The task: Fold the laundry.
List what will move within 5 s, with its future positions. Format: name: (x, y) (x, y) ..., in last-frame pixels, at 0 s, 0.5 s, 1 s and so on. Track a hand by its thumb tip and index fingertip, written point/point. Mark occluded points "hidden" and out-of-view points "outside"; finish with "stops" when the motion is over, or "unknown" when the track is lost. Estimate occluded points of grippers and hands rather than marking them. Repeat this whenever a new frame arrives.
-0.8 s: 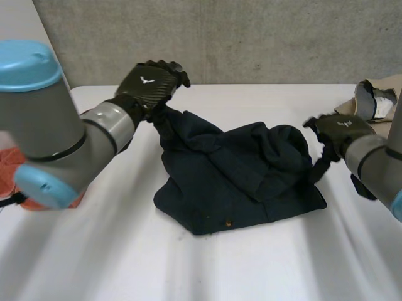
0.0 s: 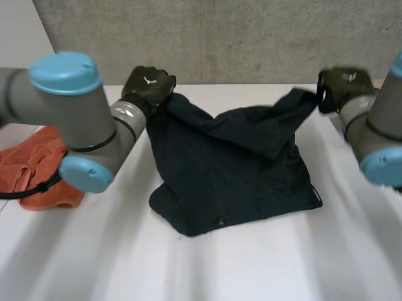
dark navy shorts: (229, 163) (220, 163) (213, 156) (227, 127) (233, 136) (229, 154) (229, 153) (227, 124) (222, 78) (204, 89) (204, 118)
left robot hand: (161, 120)/(171, 97) (154, 114)/(159, 91) (155, 99)/(161, 75) (162, 108)/(156, 84) (167, 134)/(161, 100) (166, 183)/(171, 151) (164, 207)/(176, 183) (152, 132)/(158, 112) (124, 34)/(121, 16) (123, 62)/(129, 45) (126, 148)/(137, 128)
right robot hand: (320, 108)/(318, 95) (298, 116)/(293, 75) (291, 162)/(286, 140) (314, 104)/(312, 86) (304, 86)/(306, 48) (293, 154)/(284, 115) (293, 194)/(273, 166) (300, 140)/(286, 114) (325, 48)/(313, 27) (287, 52)/(274, 30) (288, 124)/(274, 101)

